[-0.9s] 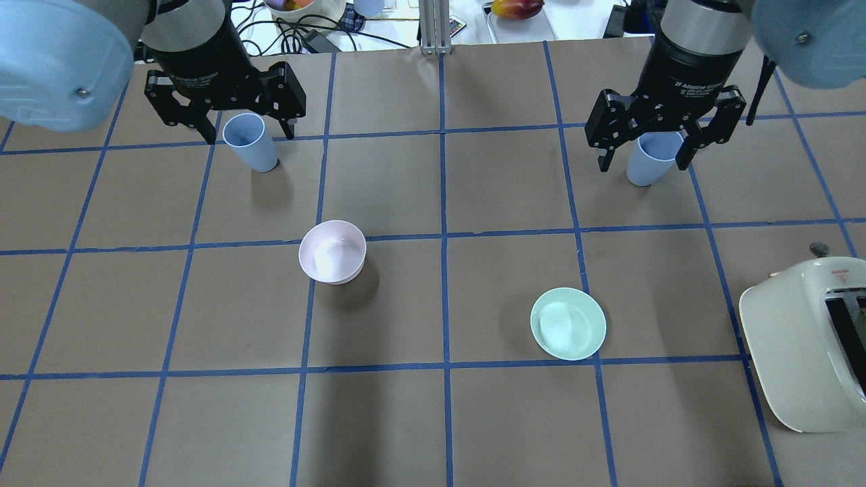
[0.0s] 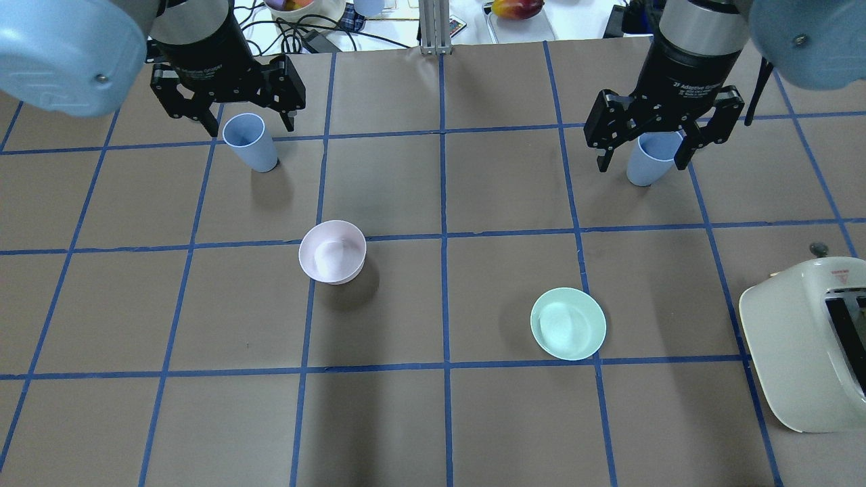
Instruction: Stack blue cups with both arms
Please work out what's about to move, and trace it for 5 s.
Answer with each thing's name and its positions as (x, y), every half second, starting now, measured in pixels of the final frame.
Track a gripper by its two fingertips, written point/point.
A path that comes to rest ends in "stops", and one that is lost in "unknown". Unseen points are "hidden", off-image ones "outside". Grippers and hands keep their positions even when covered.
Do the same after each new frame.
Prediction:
blue cup: (252, 142) (252, 142) (252, 142) (253, 143) (272, 143) (335, 142) (403, 150) (426, 159) (442, 165) stops
blue cup: (654, 156) (654, 156) (654, 156) (654, 156) (654, 156) (654, 156) (654, 156) (658, 159) (662, 160) (638, 143) (581, 124)
robot's left gripper: (220, 131)/(289, 125) (228, 112)/(283, 113) (239, 123)/(286, 127) (253, 130)/(287, 133) (269, 130)/(271, 131) (313, 111)/(314, 111) (423, 135)/(425, 135) (450, 151)/(457, 149) (415, 142)/(461, 133) (343, 192)/(413, 178) (287, 223)/(356, 215)
robot's right gripper: (603, 168)/(673, 166) (607, 166)/(677, 165) (636, 159)/(706, 162) (672, 136)/(737, 143) (677, 141)/(735, 150) (669, 153)/(721, 163) (667, 156)/(715, 166) (671, 167)/(698, 172) (681, 169)/(686, 170) (671, 150)/(676, 151) (592, 130)/(597, 132)

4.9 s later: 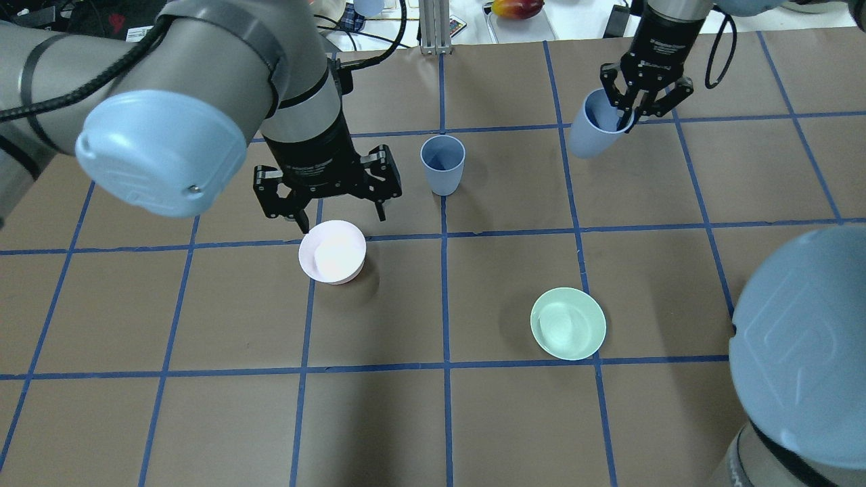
blue cup: (598, 123) (539, 127) (479, 132) (445, 135) (443, 142) stops
robot's left gripper: (311, 227)/(380, 214) (232, 202)/(303, 196) (214, 186)/(285, 178) (211, 183)/(282, 174) (211, 183)/(282, 175) (210, 184)/(282, 175) (199, 179)/(271, 176) stops
robot's right gripper: (622, 132)/(627, 133) (523, 137)/(528, 139) (471, 150)/(476, 152) (464, 148)/(468, 150) (463, 149)/(470, 153) (457, 133)/(491, 150) (506, 99)/(556, 113) (591, 102)/(655, 102) (623, 138)/(693, 134) (624, 161)/(697, 159) (611, 167)/(682, 168)

